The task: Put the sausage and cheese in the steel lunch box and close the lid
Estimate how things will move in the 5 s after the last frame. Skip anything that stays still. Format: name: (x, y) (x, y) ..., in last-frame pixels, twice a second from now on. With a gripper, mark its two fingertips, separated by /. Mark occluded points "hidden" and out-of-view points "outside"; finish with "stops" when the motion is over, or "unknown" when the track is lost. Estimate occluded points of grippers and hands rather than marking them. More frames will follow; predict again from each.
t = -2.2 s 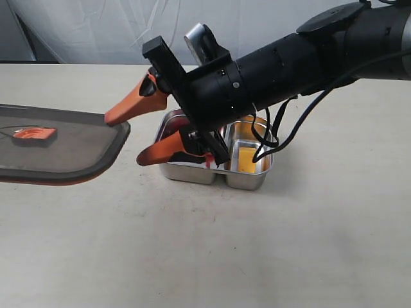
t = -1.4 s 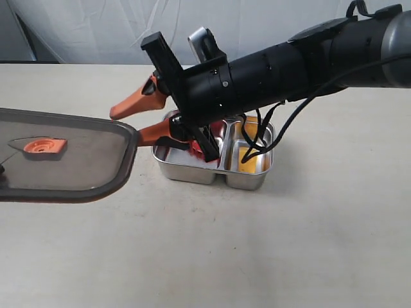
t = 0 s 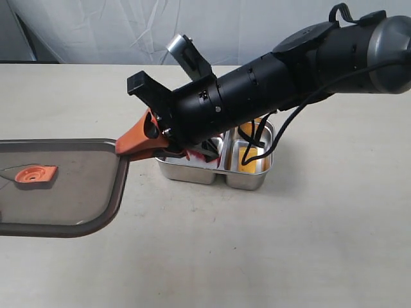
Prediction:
dark transparent lid with orange valve: (24, 184) (23, 180) (21, 176) (19, 172) (18, 169) (14, 161) (6, 145) (6, 137) (95, 96) (195, 94) (198, 121)
robot's left gripper: outside/(1, 210) outside/(1, 211) outside outside outside outside outside outside outside/(1, 228) outside outside
robot's right gripper: (113, 156)/(119, 160) (114, 158)/(119, 161) (89, 163)/(128, 179) (37, 137)/(95, 183) (15, 140)/(78, 184) (12, 132)/(73, 178) (38, 152)/(46, 160) (46, 134)/(55, 140) (112, 99)/(121, 104) (208, 94)/(213, 100) (217, 120)/(221, 126)

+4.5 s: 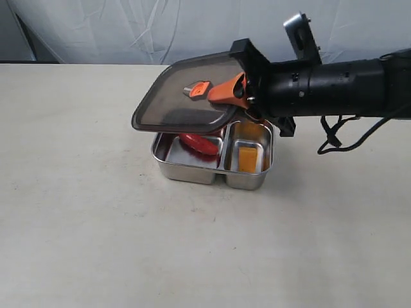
dark transparent lid with orange valve: (195, 94) (198, 121) (214, 120) (215, 124) (216, 128) (217, 124) (215, 126) (218, 134) (221, 136) (223, 135) (223, 139)
robot's right gripper: (208, 94)/(213, 100) (217, 120)/(221, 126) (233, 123)/(236, 129) (239, 134)/(244, 139) (244, 138)/(249, 144) (245, 133)/(252, 137) (241, 135)/(248, 141) (246, 142)/(260, 151) (249, 144)/(269, 155) (256, 141)/(278, 152) (264, 149)/(288, 159)

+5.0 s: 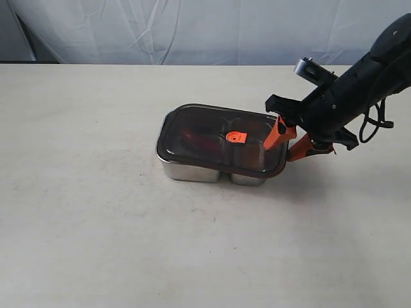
dark transparent lid with orange valve: (223, 139) (223, 139) (223, 139) (223, 139) (221, 139) (214, 138) (209, 138) stops
steel lunch box: (216, 147) (216, 147) (216, 147) (216, 147) (216, 147) (213, 147) (208, 148) stops
robot's left gripper: outside outside outside outside outside outside outside outside (133, 101)/(133, 102) (175, 151)/(175, 151) (171, 179)/(171, 180)
robot's right gripper: (264, 149)/(288, 159) (305, 155)/(308, 155) (305, 159)/(305, 159) (292, 140)/(293, 140) (283, 142)/(283, 142) (278, 140)/(278, 140) (276, 145)/(276, 145) (302, 113)/(302, 113) (270, 101)/(271, 101) (243, 138)/(243, 138) (241, 144)/(241, 144)

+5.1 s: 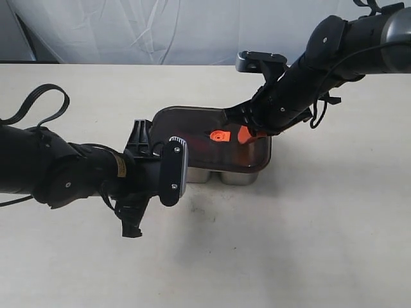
robot's left gripper: (171, 180)/(171, 181) (172, 177)/(172, 177) (167, 147)/(167, 147) (164, 145)/(164, 145) (164, 145)/(164, 145) (163, 146)/(163, 146) (163, 147)/(163, 147) (158, 152)/(158, 152) (160, 158)/(160, 158) stops
robot's right gripper: (241, 143)/(241, 143) (240, 132)/(241, 131) (285, 136)/(285, 136) (274, 162)/(274, 162) (269, 160)/(269, 160) (267, 156)/(267, 156) (281, 144)/(281, 144) (242, 137)/(243, 137) (239, 140)/(239, 140) (241, 131)/(241, 131) (250, 158)/(250, 158)

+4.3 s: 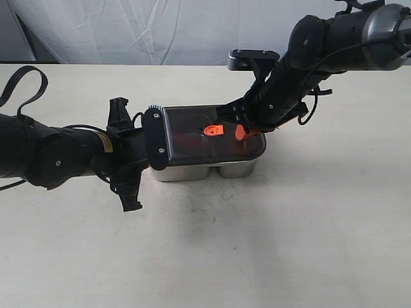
robot's left gripper: (159, 158)/(160, 158) (159, 157)/(159, 158) (159, 155)/(159, 155) (135, 94)/(136, 94) outside outside outside outside stops
robot's right gripper: (239, 138)/(239, 138) (250, 152)/(250, 152) (247, 142)/(247, 142) (268, 88)/(268, 88) (350, 184)/(350, 184) (356, 197)/(356, 197) (354, 197)/(354, 197) (353, 198)/(353, 198) (404, 167)/(404, 167) outside outside

